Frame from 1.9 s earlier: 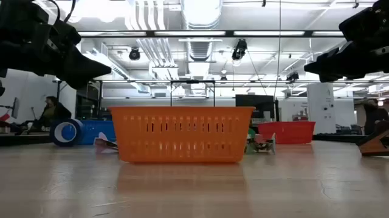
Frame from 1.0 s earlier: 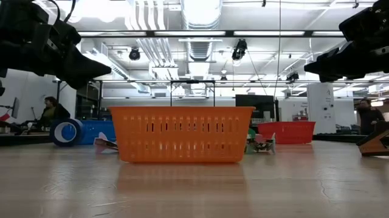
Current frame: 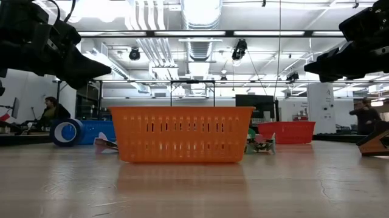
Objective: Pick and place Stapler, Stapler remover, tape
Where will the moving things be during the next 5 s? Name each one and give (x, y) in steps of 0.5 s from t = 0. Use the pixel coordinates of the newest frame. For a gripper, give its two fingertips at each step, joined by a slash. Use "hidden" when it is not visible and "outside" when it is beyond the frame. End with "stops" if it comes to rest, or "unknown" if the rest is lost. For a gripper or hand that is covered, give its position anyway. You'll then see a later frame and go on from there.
robot's right gripper: (306, 70)/(306, 70) (306, 70)/(306, 70) (304, 57)/(304, 57) (302, 22)/(302, 23) (278, 57)/(278, 59) (237, 82)/(242, 83) (234, 110)/(239, 110) (238, 120)/(244, 122) (237, 140)/(243, 139) (236, 139)/(238, 139) (213, 113)/(214, 114)

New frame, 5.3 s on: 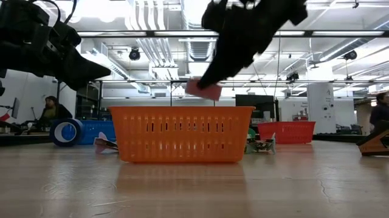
pink tape roll: (204, 90) (208, 78) (203, 85) (197, 114) (190, 135) (186, 144) (184, 151) stops
green tape roll: (243, 136) (243, 136) (243, 136) (243, 136) (243, 136) (243, 136) (243, 136) (243, 136) (243, 136) (225, 101) (199, 78)
robot's right gripper: (200, 84)/(200, 85) (210, 73)/(209, 74) (206, 89)/(205, 91) (200, 99)/(198, 101) (204, 88)/(198, 94) (222, 106)/(221, 106) (236, 121)/(235, 119) (241, 132)/(240, 130) (240, 131)/(240, 131) (227, 102)/(227, 102) (206, 54)/(205, 56)

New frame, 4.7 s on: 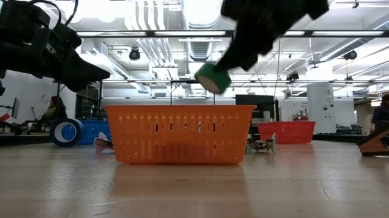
pink tape roll: (184, 151) (184, 151) (181, 151) (178, 151) stops
green tape roll: (213, 78) (189, 79) (183, 95) (178, 111) (172, 128) stops
robot's right gripper: (215, 68)/(215, 69) (197, 69)/(196, 71) (191, 109)/(189, 110) (188, 107)/(186, 107) (186, 103)/(180, 105) (201, 73)/(198, 75) (216, 118)/(216, 118) (218, 138)/(218, 136) (217, 141)/(217, 140) (212, 109)/(212, 109) (207, 43)/(206, 43)

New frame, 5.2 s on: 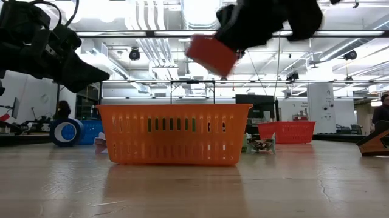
red tape roll: (211, 55) (210, 77) (204, 97) (205, 116) (214, 131) (216, 136) stops
robot's left gripper: (107, 81)/(106, 80) (106, 82)/(106, 82) (106, 82)/(106, 82) (106, 82)/(106, 82) (106, 82)/(106, 82) (106, 82)/(106, 82) (106, 83)/(105, 82) (106, 84)/(105, 83) (109, 76)/(108, 75) (112, 73)/(112, 72) (106, 86)/(105, 81)
robot's right gripper: (204, 56)/(202, 56) (199, 76)/(198, 75) (198, 83)/(196, 81) (199, 80)/(193, 76) (196, 63)/(191, 62) (214, 61)/(212, 61) (255, 66)/(255, 66) (260, 42)/(260, 42) (260, 24)/(260, 24) (259, 20)/(259, 20) (264, 34)/(264, 34)

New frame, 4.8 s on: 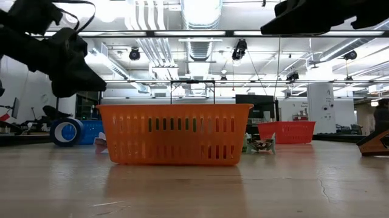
blue tape roll: (67, 133) (67, 133) (67, 133) (67, 133) (62, 133) (41, 133) (22, 133) (20, 133) (22, 133) (36, 140) (48, 144)
robot's left gripper: (102, 92)/(103, 88) (96, 98)/(94, 94) (91, 117)/(88, 117) (92, 116)/(90, 117) (83, 121)/(80, 124) (71, 131)/(69, 132) (45, 103)/(44, 104) (23, 101)/(22, 102) (20, 112)/(17, 115) (30, 125)/(29, 126) (38, 121)/(38, 118)
robot's right gripper: (264, 32)/(264, 32) (264, 35)/(264, 35) (264, 33)/(264, 33) (265, 35)/(265, 35) (265, 36)/(265, 36) (266, 38)/(266, 38) stops

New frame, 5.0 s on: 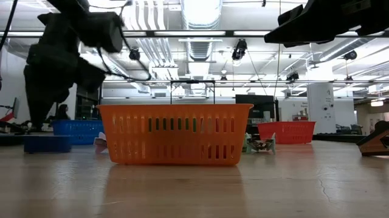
blue tape roll: (48, 144) (46, 145) (57, 145) (87, 115) (141, 69) (145, 73) (140, 83) (137, 85) (136, 93) (141, 108) (140, 129)
robot's left gripper: (38, 121)/(38, 118) (51, 127)/(51, 124) (54, 147)/(53, 146) (85, 120)/(85, 118) (160, 32)/(160, 24) (164, 53)/(166, 42) (153, 68)/(156, 56) (152, 73)/(158, 46) (141, 84)/(149, 55) (124, 109)/(135, 85) (132, 75)/(140, 48)

